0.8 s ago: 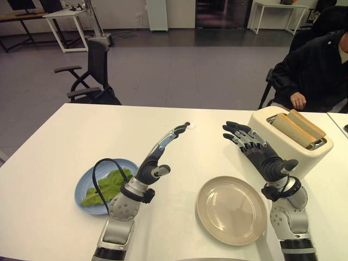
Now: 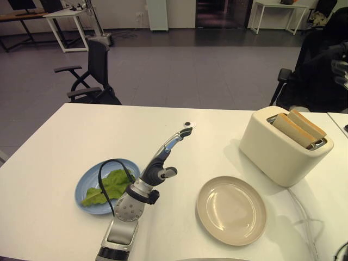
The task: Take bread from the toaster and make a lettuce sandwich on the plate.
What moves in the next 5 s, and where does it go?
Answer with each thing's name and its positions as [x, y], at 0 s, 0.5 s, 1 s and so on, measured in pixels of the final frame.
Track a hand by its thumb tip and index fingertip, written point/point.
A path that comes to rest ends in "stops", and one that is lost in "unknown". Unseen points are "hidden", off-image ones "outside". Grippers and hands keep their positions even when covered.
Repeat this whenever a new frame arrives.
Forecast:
bread slice: [302, 133] [302, 133] [305, 130] [278, 170] [251, 203] [227, 208] stops
green lettuce leaf: [109, 188] [109, 188] [109, 188] [109, 188] [109, 187] [112, 185] [124, 178] [138, 170] [192, 174] [232, 207] [234, 215]
black smartphone: hidden hidden hidden hidden [341, 90] [334, 87] [337, 89] stops
left robot hand: [175, 171]/[191, 132] [177, 170]/[192, 131] [177, 169]/[192, 130] [143, 176]/[145, 145] [115, 186]/[107, 162] [112, 197]/[108, 183] [113, 182]/[115, 172] [128, 169]/[130, 158] [183, 169]/[188, 159] [224, 197]/[230, 189] [226, 206]/[232, 198]
right robot hand: [346, 86]/[333, 66] [322, 126]/[321, 112] [317, 134]/[320, 122] [291, 165]/[285, 157] [263, 188]/[248, 181] [235, 176]/[213, 166] [241, 165]/[213, 155] [247, 161]/[216, 147] [251, 153]/[221, 138] [261, 144]/[230, 130] [261, 144]/[230, 130]
person's right hand: outside outside outside outside [336, 88]/[336, 94] [330, 83]/[334, 92] [332, 84]/[336, 92] [332, 82]/[336, 92] [334, 82]/[336, 92] [332, 85]/[336, 92] [332, 85]/[336, 92]
person's left hand: outside outside outside outside [345, 91]/[340, 96] [340, 85]/[334, 92] stops

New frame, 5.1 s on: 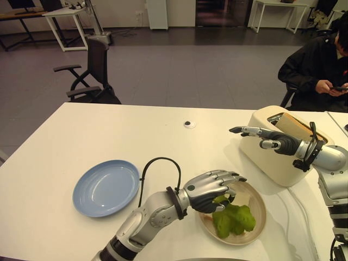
bread slice: [227, 208] [227, 208] [227, 208] [227, 208] [227, 208] [227, 208] [227, 208] [228, 207] [230, 207] [231, 207] [209, 175]
bread slice: [294, 138] [294, 138] [294, 135] [295, 131] [291, 134] [265, 164] [239, 195] [233, 200] [233, 199] [233, 198] [209, 168]
green lettuce leaf: [233, 216] [231, 210] [230, 208] [230, 207] [229, 207] [229, 207] [229, 207] [230, 206] [231, 206] [232, 206] [209, 175]
beige plate: [232, 210] [232, 210] [232, 210] [232, 210] [232, 210] [232, 210] [232, 210] [232, 210] [234, 209] [234, 208] [210, 175]
left robot hand: [225, 206]/[231, 199] [235, 209]/[241, 180] [228, 201]/[234, 164] [208, 185]/[214, 149] [194, 178]/[202, 142] [200, 211]/[214, 172] [205, 243]/[226, 201] [201, 237]/[217, 203] [194, 222]/[203, 198] [171, 228]/[175, 223] [196, 219]/[201, 213]
right robot hand: [260, 145]/[230, 130] [256, 149]/[230, 132] [267, 146]/[250, 128] [287, 136]/[283, 122] [298, 134]/[304, 122] [272, 159]/[271, 146] [245, 184]/[237, 170] [256, 195]/[248, 183] [276, 203]/[270, 193] [295, 234]/[285, 227] [240, 208]/[234, 202]

